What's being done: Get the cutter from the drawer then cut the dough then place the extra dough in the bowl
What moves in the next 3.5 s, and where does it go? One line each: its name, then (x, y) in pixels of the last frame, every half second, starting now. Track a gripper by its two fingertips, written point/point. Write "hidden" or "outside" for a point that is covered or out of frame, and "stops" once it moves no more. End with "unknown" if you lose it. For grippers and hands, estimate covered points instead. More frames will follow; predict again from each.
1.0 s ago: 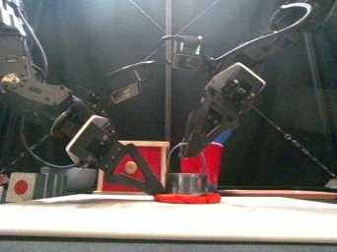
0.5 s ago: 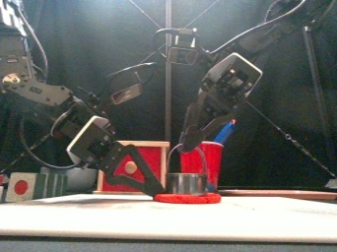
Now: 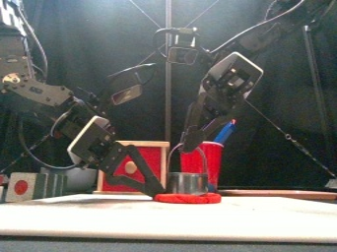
metal dough cutter: (187, 174) (225, 157) (257, 167) (268, 179) stops
red dough ring: (187, 198) (189, 198) (187, 198) (186, 197) (186, 198) (186, 198) (188, 176) (191, 138)
left gripper: (162, 194)/(160, 192) (162, 194)/(160, 192) (164, 178)/(162, 176) (170, 172)/(167, 170) (179, 182)/(172, 180) (188, 192)/(178, 190) (193, 165)/(184, 164) (194, 113)/(189, 113)
right gripper: (186, 151)/(182, 148) (223, 135)/(219, 132) (253, 145)/(247, 142) (262, 154)/(254, 154) (260, 152)/(250, 152) stops

